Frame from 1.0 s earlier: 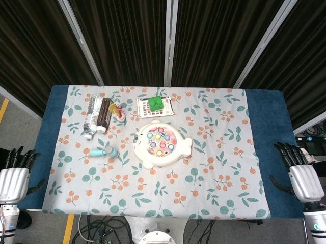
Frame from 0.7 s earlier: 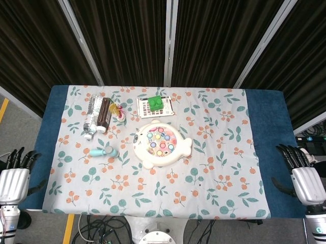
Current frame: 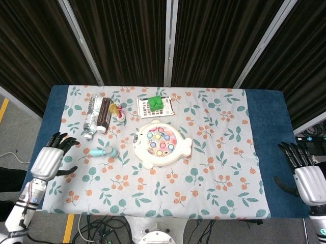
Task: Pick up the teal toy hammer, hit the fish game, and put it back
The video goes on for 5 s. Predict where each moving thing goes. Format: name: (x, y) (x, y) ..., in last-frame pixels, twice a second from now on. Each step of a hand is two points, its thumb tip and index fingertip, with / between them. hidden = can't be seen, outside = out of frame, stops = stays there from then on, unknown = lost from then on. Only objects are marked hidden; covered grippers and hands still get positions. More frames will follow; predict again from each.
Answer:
teal toy hammer: (104, 152) (104, 152) (104, 152) (104, 152) (104, 152) (104, 152) (105, 152) (105, 152) (106, 152) (111, 148) (133, 140)
left robot hand: (77, 167)/(79, 143) (100, 162)/(104, 140) (103, 159)/(106, 144) (105, 157)/(108, 145) (106, 157)/(107, 145) (107, 156)/(107, 145) (108, 156)/(108, 145) (108, 156)/(108, 146) (110, 156)/(110, 146) (114, 151)/(116, 141) (136, 143)/(138, 133)
right robot hand: (275, 176)/(278, 144) (278, 171)/(281, 139) (277, 171)/(280, 139) (277, 171)/(280, 139) (277, 171)/(280, 139) (277, 172)/(280, 140) (277, 172)/(281, 140) (278, 172)/(281, 140) (279, 173)/(282, 141) (281, 175)/(285, 143) (282, 177)/(286, 145)

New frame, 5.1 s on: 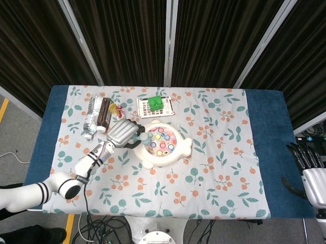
teal toy hammer: (138, 138) (144, 139) (144, 139) (143, 138) (140, 132) (140, 132) (120, 139) (108, 149) stops
left robot hand: (141, 141)/(143, 132) (147, 142)/(150, 133) (146, 142)/(149, 133) (146, 141)/(149, 132) (143, 134)/(145, 125) (143, 134)/(145, 125) (123, 142)/(124, 133) (111, 152)/(112, 142) (112, 156)/(113, 144) (110, 157)/(112, 139) (78, 157)/(77, 134)

